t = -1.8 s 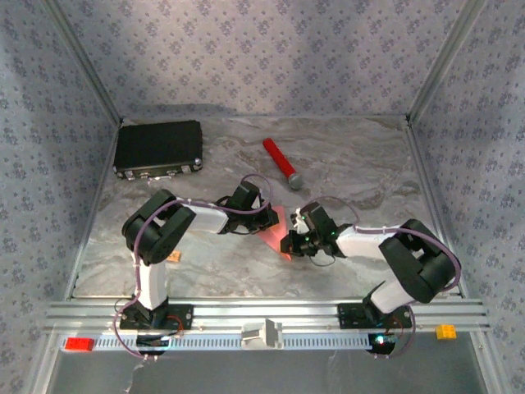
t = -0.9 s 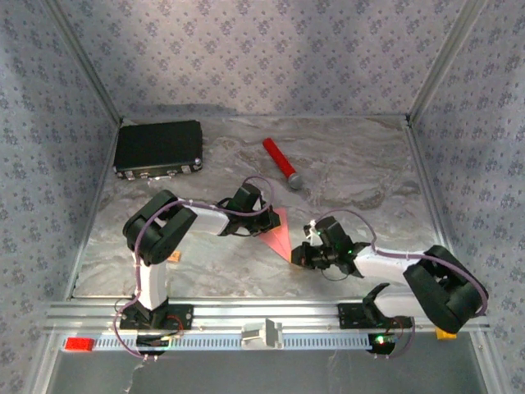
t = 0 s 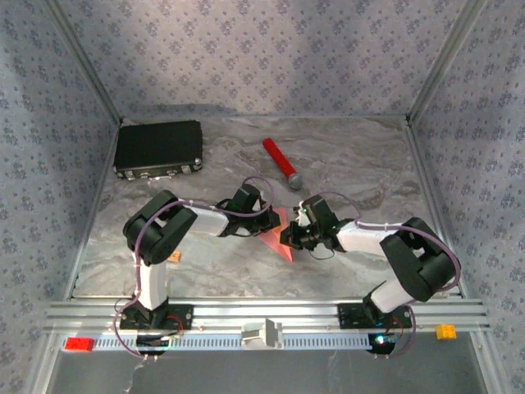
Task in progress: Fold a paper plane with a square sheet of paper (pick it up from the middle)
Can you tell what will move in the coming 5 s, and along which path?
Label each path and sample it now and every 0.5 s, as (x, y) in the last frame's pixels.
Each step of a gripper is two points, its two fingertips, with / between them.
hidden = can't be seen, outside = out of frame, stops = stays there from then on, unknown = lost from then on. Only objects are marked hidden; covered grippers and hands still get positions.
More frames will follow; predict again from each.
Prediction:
robot's right gripper: (280, 241)/(280, 241) (284, 251)/(284, 251) (291, 262)/(291, 262) (285, 250)/(285, 250) (286, 262)/(286, 262) (289, 256)/(289, 256) (277, 240)/(278, 240) (281, 246)/(281, 246) stops

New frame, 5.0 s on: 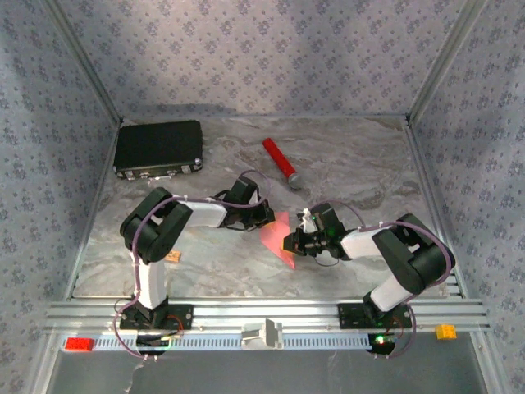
robot's left gripper: (274, 220)/(274, 220) (265, 211)/(265, 211) (260, 206)/(260, 206) (283, 219)/(283, 219) (281, 226)/(281, 226) stops
robot's right gripper: (282, 248)/(282, 248) (282, 248)/(282, 248) (282, 250)/(283, 250) (283, 250)/(283, 250) (283, 250)/(284, 250) (277, 240)/(277, 240) (285, 254)/(285, 254) (282, 251)/(283, 251) (287, 265)/(288, 265) (296, 263)/(297, 264) (285, 249)/(285, 250)

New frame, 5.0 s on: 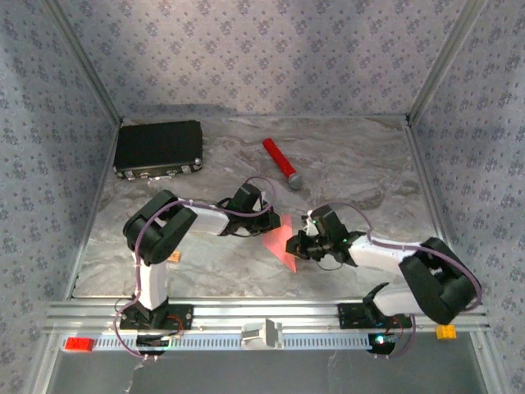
robot's left gripper: (280, 225)/(280, 225) (280, 225)/(280, 225) (284, 225)/(284, 225) (281, 228)/(281, 228) (270, 216)/(270, 216) (277, 213)/(277, 213) (287, 235)/(287, 235) (282, 230)/(282, 230) (267, 213)/(267, 213) (284, 222)/(284, 222) (286, 228)/(286, 228)
robot's right gripper: (285, 249)/(286, 250) (287, 254)/(287, 254) (288, 254)/(289, 254) (289, 255)/(290, 255) (290, 254)/(290, 254) (291, 255)/(291, 255) (293, 255)/(293, 255) stops

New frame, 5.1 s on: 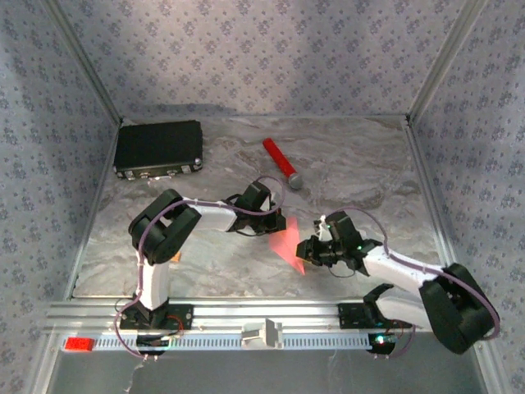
robot's left gripper: (286, 228)/(286, 228) (285, 228)/(285, 228) (285, 228)/(285, 228) (286, 228)/(286, 228) (285, 227)/(285, 227) (285, 227)/(285, 227) (284, 227)/(284, 227) (284, 227)/(284, 227) (284, 227)/(284, 227) (284, 227)/(285, 227) (279, 213)/(288, 210)
robot's right gripper: (295, 254)/(297, 255) (300, 264)/(307, 269) (301, 268)/(308, 273) (299, 268)/(305, 273) (296, 263)/(302, 268) (296, 262)/(301, 266) (296, 262)/(299, 265) (295, 262)/(299, 265) (295, 261)/(299, 264) (296, 261)/(298, 262) (297, 257)/(298, 257)

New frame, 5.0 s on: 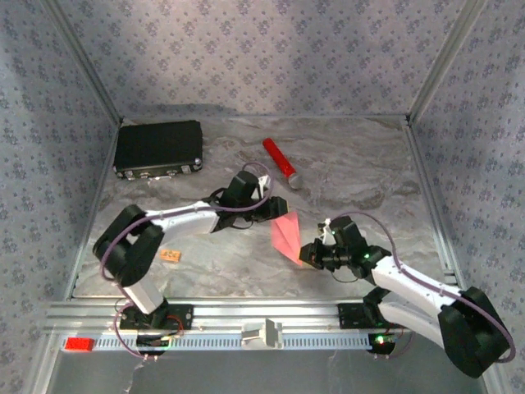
pink folded paper: (287, 236) (292, 218) (302, 206) (297, 209) (293, 213) (288, 220) (284, 227) (283, 229) (283, 231) (280, 234) (279, 236)
robot's left gripper: (279, 213)/(288, 210) (251, 214)/(262, 210) (231, 218)/(245, 214) (213, 219)/(229, 214) (203, 223)/(220, 216) (195, 225)/(213, 217) (204, 231)/(219, 223) (220, 240)/(234, 234) stops
robot's right gripper: (297, 256)/(298, 257) (301, 242)/(301, 242) (309, 236)/(309, 236) (315, 231)/(315, 231) (311, 238)/(311, 238) (284, 250)/(289, 246) (287, 239)/(294, 238) (287, 235)/(290, 236) (288, 246)/(290, 247) (280, 250)/(281, 250) (279, 238)/(280, 239)

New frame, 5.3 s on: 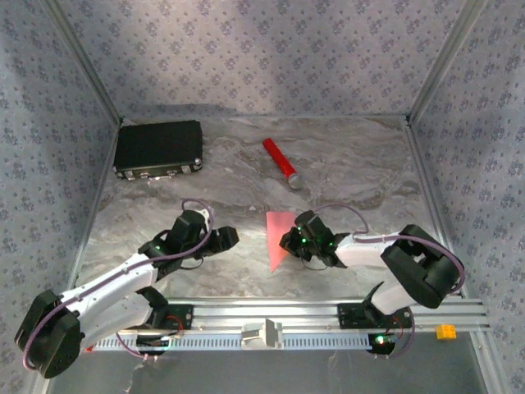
robot's left gripper: (224, 241)/(237, 236) (235, 239)/(244, 236) (263, 238)/(266, 237) (273, 240)/(274, 239) (271, 242)/(271, 242) stops
robot's right gripper: (282, 243)/(283, 244) (278, 245)/(279, 247) (298, 236)/(301, 238) (301, 242)/(303, 243) (295, 244)/(301, 246) (293, 233)/(299, 236) (291, 229)/(296, 232) (288, 227)/(292, 230) (287, 228)/(292, 231) stops

